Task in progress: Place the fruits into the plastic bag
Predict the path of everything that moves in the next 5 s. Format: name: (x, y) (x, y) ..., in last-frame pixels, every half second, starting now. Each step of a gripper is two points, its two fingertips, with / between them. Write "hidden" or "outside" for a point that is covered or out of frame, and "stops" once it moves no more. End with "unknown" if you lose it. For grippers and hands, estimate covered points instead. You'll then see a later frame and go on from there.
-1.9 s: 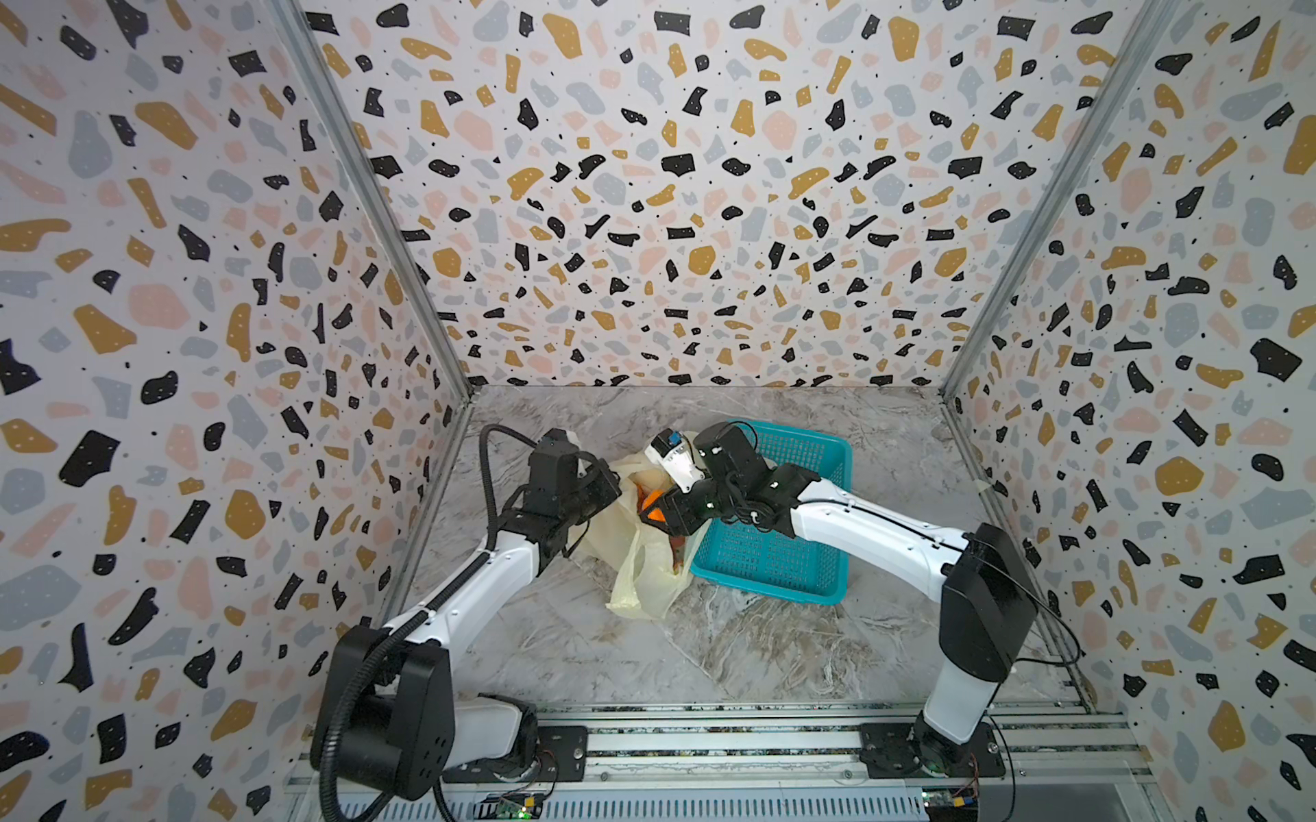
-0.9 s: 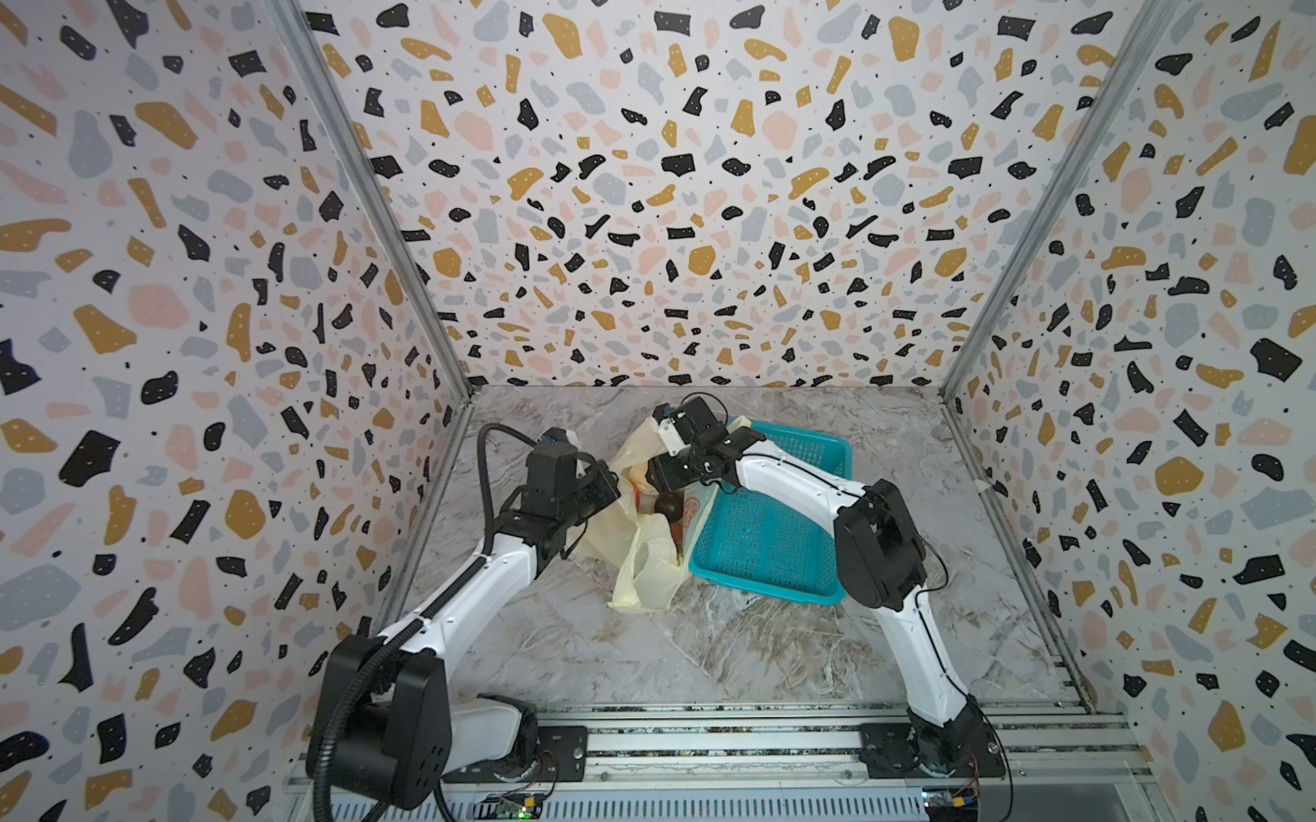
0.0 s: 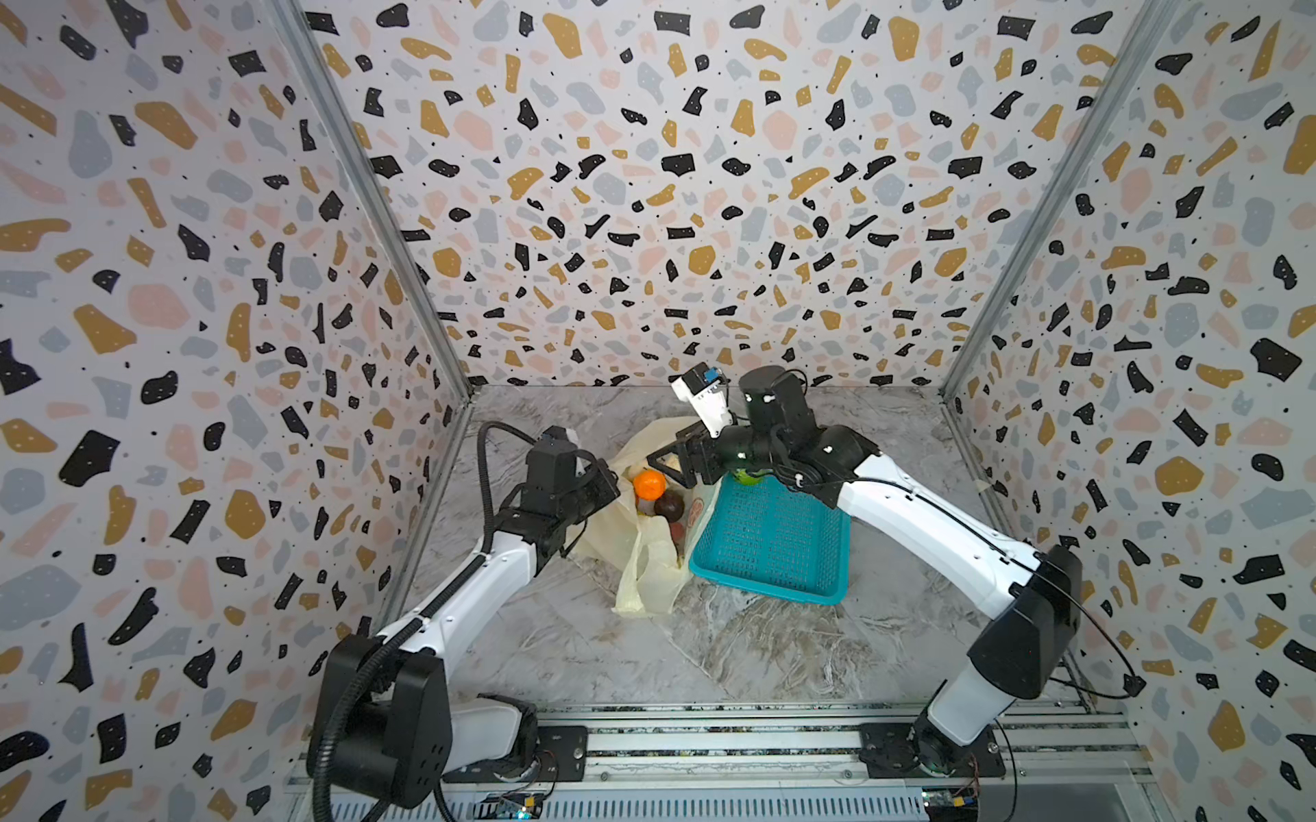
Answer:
green fruit: (748, 469) (748, 469) (748, 469) (750, 470) (751, 472) (751, 473) (759, 484) (731, 497) (684, 471) (656, 471) (659, 475)
right gripper: (683, 485)/(648, 458) (820, 458)/(810, 429) (773, 477)/(767, 452) (758, 475)/(748, 457) (752, 475)/(737, 463) (753, 475)/(736, 464) (758, 488)/(746, 474) (727, 513)/(722, 490) (680, 490)/(676, 468) (651, 485)/(645, 466) (666, 494)/(651, 472)

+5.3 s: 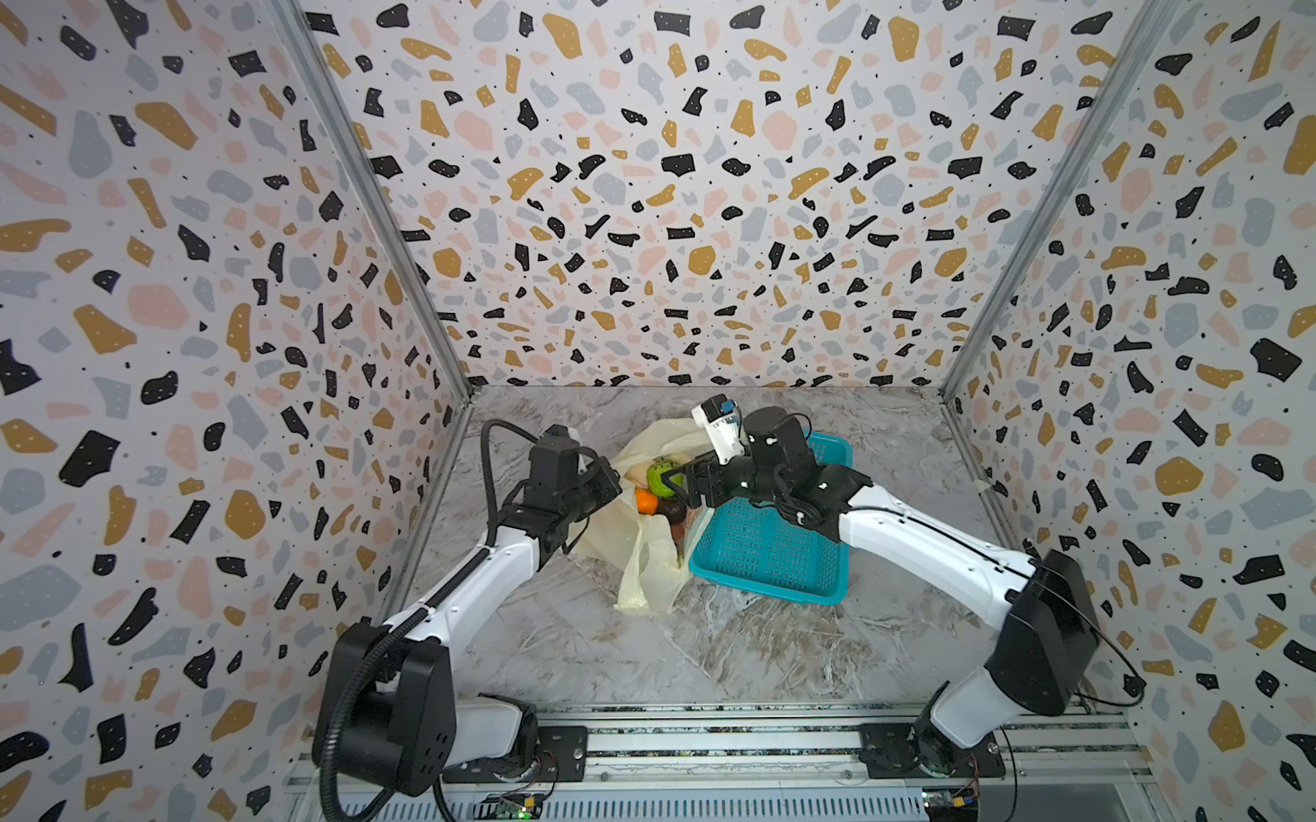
pale yellow plastic bag: (654, 506) (654, 506) (653, 504) (649, 499) (643, 492) (661, 476) (668, 486) stops
left gripper: (619, 477)/(619, 485) (619, 477)/(619, 485) (618, 477)/(618, 485) (610, 478)/(610, 486) (593, 480)/(593, 489) (626, 477)/(626, 485) (645, 477)/(643, 487) (610, 436)/(619, 460) (549, 478)/(561, 498) (513, 473)/(534, 477) (519, 486)/(542, 490)
right gripper: (681, 501)/(660, 477) (689, 621)/(646, 600) (672, 645)/(639, 629) (655, 566)/(640, 550) (642, 459)/(636, 450) (695, 405)/(690, 397) (726, 449)/(722, 441) (767, 455)/(762, 442) (850, 475)/(842, 454) (876, 488)/(885, 463) (856, 533)/(867, 505)

